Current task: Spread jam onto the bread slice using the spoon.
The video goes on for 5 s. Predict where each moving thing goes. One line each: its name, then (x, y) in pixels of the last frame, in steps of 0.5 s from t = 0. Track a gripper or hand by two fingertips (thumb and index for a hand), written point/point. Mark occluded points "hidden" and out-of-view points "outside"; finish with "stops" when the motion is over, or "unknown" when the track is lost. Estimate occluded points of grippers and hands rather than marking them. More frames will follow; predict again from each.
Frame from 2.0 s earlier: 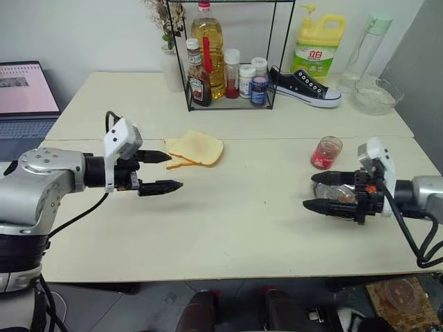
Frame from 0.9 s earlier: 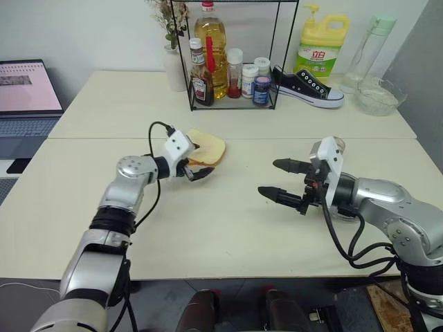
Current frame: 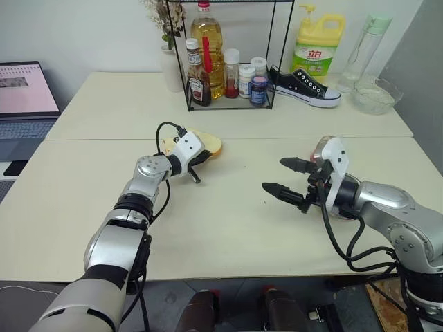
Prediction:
white bread slice: (196, 144) (239, 178) (240, 206) stops
clear plastic spoon: hidden hidden (365, 196) hidden (365, 196) (365, 196) (365, 196) (365, 196) (368, 192) (362, 131) (352, 124)
left gripper: (208, 151)/(212, 154) (239, 186)/(242, 189) (239, 223)/(238, 227) (230, 204)/(224, 234) (269, 175)/(270, 208) (284, 164)/(289, 198) (282, 164)/(288, 198) (282, 164)/(288, 198) (282, 163)/(288, 197) (268, 133)/(280, 163) (272, 127)/(286, 155)
right gripper: (280, 160)/(262, 185) (291, 156)/(274, 181) (292, 183)/(280, 210) (321, 192)/(306, 214) (364, 193)/(358, 196) (380, 193)/(377, 185) (378, 196)/(371, 182) (370, 190)/(367, 183) (378, 185)/(376, 180) (366, 120)/(364, 116) (356, 115)/(353, 110)
human hand: outside outside outside outside (25, 144)/(44, 141) (39, 142)/(51, 137) outside outside (30, 127)/(46, 123) (37, 117)/(59, 117) outside

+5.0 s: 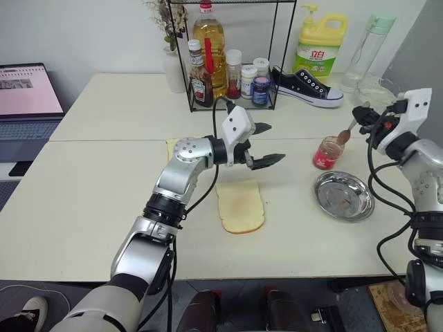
clear plastic spoon: (352, 124) (337, 137) (334, 142) (346, 131) (359, 119) (362, 113) (358, 120) (342, 132) (329, 142) (335, 141) (344, 134)
left gripper: (272, 127)/(286, 155) (272, 124)/(287, 153) (271, 126)/(287, 154) (271, 126)/(285, 154) (269, 127)/(283, 156) (263, 128)/(276, 156) (262, 127)/(275, 155) (265, 125)/(279, 155) stops
right gripper: (356, 115)/(353, 110) (336, 128)/(334, 124) (334, 136)/(331, 133) (352, 124)/(350, 120) (372, 108)/(371, 102) (375, 103)/(374, 97) (369, 109)/(367, 104) (346, 123)/(344, 119) (329, 135)/(326, 132) (336, 135)/(334, 131) (351, 127)/(349, 122)

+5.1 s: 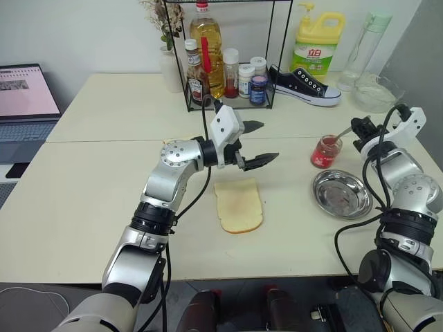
clear plastic spoon: (345, 132) (352, 131) (354, 131) (349, 130) (355, 126) (360, 124) (359, 111) (274, 125) (243, 187) (240, 188) (241, 194)
left gripper: (264, 124)/(280, 154) (264, 124)/(279, 154) (265, 126)/(280, 155) (265, 126)/(280, 155) (265, 126)/(279, 155) (264, 126)/(278, 155) (255, 124)/(269, 153) (219, 173)/(229, 207) (192, 208)/(207, 241) (198, 206)/(212, 240) (201, 204)/(215, 238)
right gripper: (354, 125)/(352, 120) (366, 122)/(365, 118) (368, 122)/(366, 117) (359, 120)/(356, 116) (368, 116)/(367, 110) (376, 118)/(376, 112) (379, 106)/(378, 98) (286, 114)/(284, 109) (236, 173)/(234, 176) (232, 173)/(230, 177) (231, 181)/(229, 185)

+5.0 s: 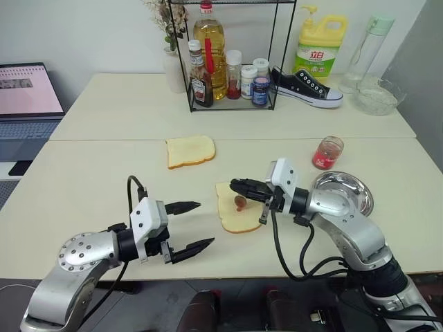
clear plastic spoon: (241, 194) (241, 185) (247, 185) (250, 184) (252, 180) (251, 181) (250, 189) (248, 184) stops
left gripper: (201, 204)/(215, 238) (202, 203)/(216, 237) (202, 202)/(216, 236) (203, 201)/(217, 235) (205, 200)/(218, 234) (208, 200)/(220, 234) (211, 199)/(222, 234) (212, 199)/(223, 234) (211, 199)/(222, 234) (212, 197)/(222, 231) (213, 194)/(223, 228)
right gripper: (231, 181)/(229, 185) (234, 170)/(232, 174) (248, 169)/(246, 167) (252, 170)/(250, 167) (254, 166)/(252, 163) (254, 168)/(252, 165) (255, 178)/(253, 174) (253, 173)/(251, 170) (257, 176)/(254, 173) (256, 174)/(253, 171) (255, 172)/(252, 169)

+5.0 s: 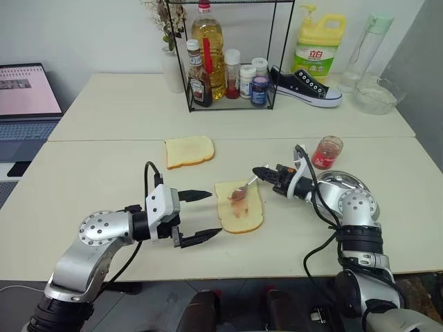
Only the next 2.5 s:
clear plastic spoon: (250, 183) (274, 177) (333, 164) (367, 181) (363, 196) (363, 196)
left gripper: (213, 194)/(223, 228) (219, 181)/(228, 215) (257, 160)/(260, 195) (294, 167)/(298, 201) (295, 167)/(298, 201) (262, 160)/(266, 192)
right gripper: (255, 172)/(252, 169) (280, 168)/(278, 164) (342, 156)/(340, 152) (379, 177)/(377, 170) (380, 194)/(377, 182) (418, 186)/(409, 182)

